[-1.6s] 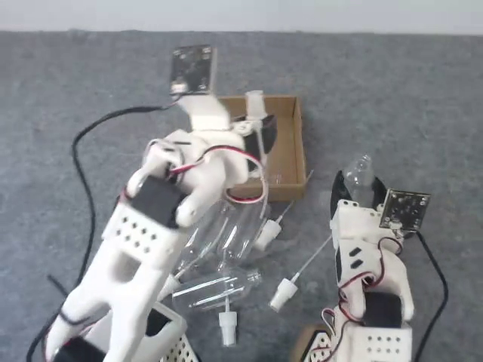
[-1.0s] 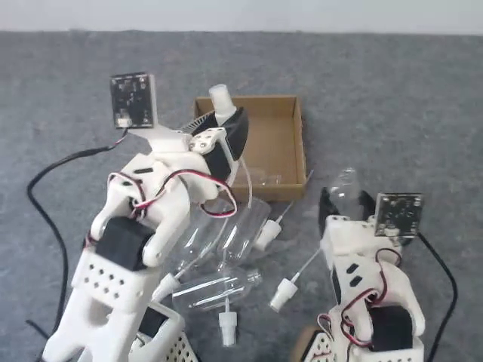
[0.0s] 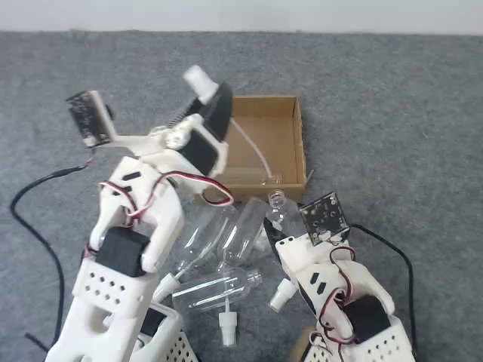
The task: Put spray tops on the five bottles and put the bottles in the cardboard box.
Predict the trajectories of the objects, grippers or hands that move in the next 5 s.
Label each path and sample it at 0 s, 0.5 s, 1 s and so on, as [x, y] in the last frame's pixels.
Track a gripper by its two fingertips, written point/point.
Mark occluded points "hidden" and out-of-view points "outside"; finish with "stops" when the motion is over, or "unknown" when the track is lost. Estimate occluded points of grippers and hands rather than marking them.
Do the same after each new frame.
white spray top: [214, 100] [221, 105] [228, 111] [238, 120] [258, 136] [270, 149] [278, 155] stops
clear plastic bottle: [288, 221] [288, 220] [289, 219] [289, 219] [289, 219] [292, 216] [295, 210] [297, 204] [294, 199] [291, 194] [289, 190]
left gripper: [208, 92]/[226, 82] [215, 98]/[233, 89] [223, 104]/[241, 97] [234, 112]/[251, 107] [255, 129]/[272, 126] [268, 142]/[285, 140] [276, 148]/[294, 148] [278, 149]/[295, 150] [276, 156]/[300, 165] [275, 163]/[306, 179] [261, 159]/[306, 179]
right gripper: [265, 217]/[300, 204] [266, 216]/[301, 202] [267, 214]/[302, 200] [267, 213]/[303, 199] [267, 213]/[303, 199] [270, 210]/[306, 196] [273, 206]/[306, 192] [274, 198]/[306, 179] [270, 189]/[304, 172] [267, 181]/[303, 166] [264, 176]/[300, 162]

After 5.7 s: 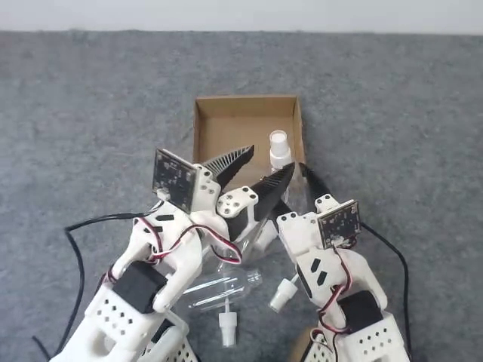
white spray top: [281, 156] [278, 156] [273, 158] [275, 159] [278, 157] [278, 158] [275, 160] [264, 164] [256, 174] [253, 183] [254, 187]
clear plastic bottle: [289, 190] [287, 190] [283, 190] [284, 190] [285, 188] [285, 190] [282, 192] [272, 196] [260, 202] [251, 205] [249, 204]
left gripper: [254, 145]/[294, 162] [262, 142]/[296, 154] [267, 146]/[291, 152] [269, 154]/[294, 165] [262, 159]/[291, 173] [242, 149]/[274, 162] [225, 141]/[259, 152] [219, 138]/[253, 147] [214, 138]/[248, 146] [212, 140]/[245, 148] [212, 142]/[245, 150]
right gripper: [264, 176]/[300, 162] [262, 178]/[297, 163] [260, 181]/[295, 165] [261, 180]/[296, 165] [261, 179]/[297, 164] [261, 180]/[297, 166] [259, 182]/[295, 168] [247, 187]/[282, 169] [235, 197]/[269, 175] [227, 206]/[260, 180] [225, 207]/[257, 178]

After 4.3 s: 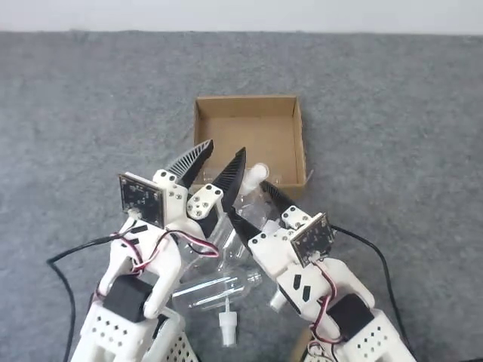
white spray top: [253, 182] [253, 186] [254, 189] [254, 193] [249, 194] [261, 186] [264, 186] [276, 177] [268, 156] [240, 122] [223, 107]
clear plastic bottle: [251, 205] [250, 205] [248, 204] [247, 204] [247, 198] [256, 191] [259, 191] [270, 180] [261, 155] [235, 127] [224, 120]
left gripper: [212, 140]/[245, 147] [212, 141]/[245, 149] [212, 143]/[245, 151] [211, 145]/[244, 153] [179, 144]/[212, 147] [93, 149]/[124, 141] [80, 176]/[108, 163] stops
right gripper: [227, 206]/[262, 180] [226, 207]/[258, 179] [225, 208]/[255, 177] [223, 209]/[251, 176] [224, 202]/[255, 177] [236, 191]/[269, 172] [239, 191]/[272, 172] [250, 180]/[285, 162] [240, 160]/[277, 138] [215, 131]/[253, 110] [204, 119]/[240, 103]

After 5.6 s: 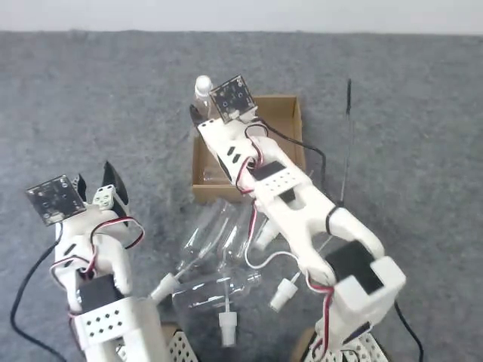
white spray top: [204, 90] [208, 87] [211, 84] [211, 83] [225, 82] [223, 85] stops
clear plastic bottle: [211, 112] [212, 112] [213, 112] [213, 112] [221, 111] stops
right gripper: [191, 105]/[225, 94] [192, 103]/[226, 95] [195, 102]/[229, 95] [195, 102]/[229, 95] [205, 106]/[243, 98] [206, 121]/[244, 111] [211, 126]/[249, 115] [219, 131]/[259, 119] [228, 150]/[268, 135] [227, 190]/[269, 171] [224, 224]/[267, 207]

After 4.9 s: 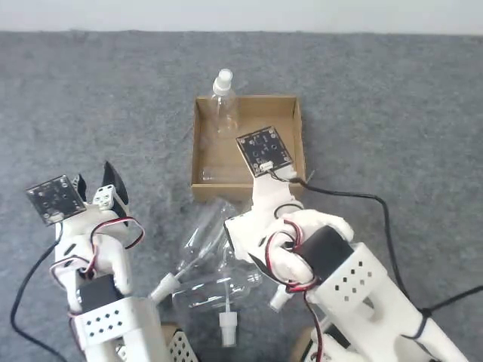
clear plastic bottle: [243, 233] [243, 233] [244, 235] [259, 236] [288, 235] [325, 235] [355, 235] [371, 231] [371, 245] stops
white spray top: [227, 315] [227, 315] [229, 316] [237, 318] [248, 321] [253, 321] stops
white spray top: hidden hidden hidden [301, 241] [314, 247] [329, 262] [331, 265] [332, 268] stops
white spray top: [292, 283] [292, 283] [292, 283] [292, 283] [293, 284] [299, 290] [301, 293] stops
right gripper: [225, 223]/[268, 205] [222, 225]/[264, 216] [234, 220]/[268, 220] [252, 220]/[283, 224] [281, 219]/[309, 228] [331, 213]/[351, 235] [368, 215]/[382, 242] [378, 216]/[387, 244] [384, 211]/[402, 235] [376, 219]/[409, 225] [357, 248]/[388, 227]

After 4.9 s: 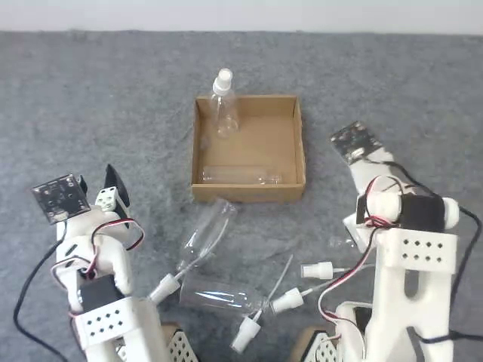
right gripper: [355, 246]/[389, 228] [361, 255]/[384, 226] [361, 260]/[374, 228] [359, 257]/[373, 226] [355, 249]/[377, 225] [352, 241]/[380, 225] [351, 242]/[376, 225] [352, 244]/[374, 225] [354, 246]/[372, 225] [354, 243]/[370, 222] [353, 233]/[369, 210]

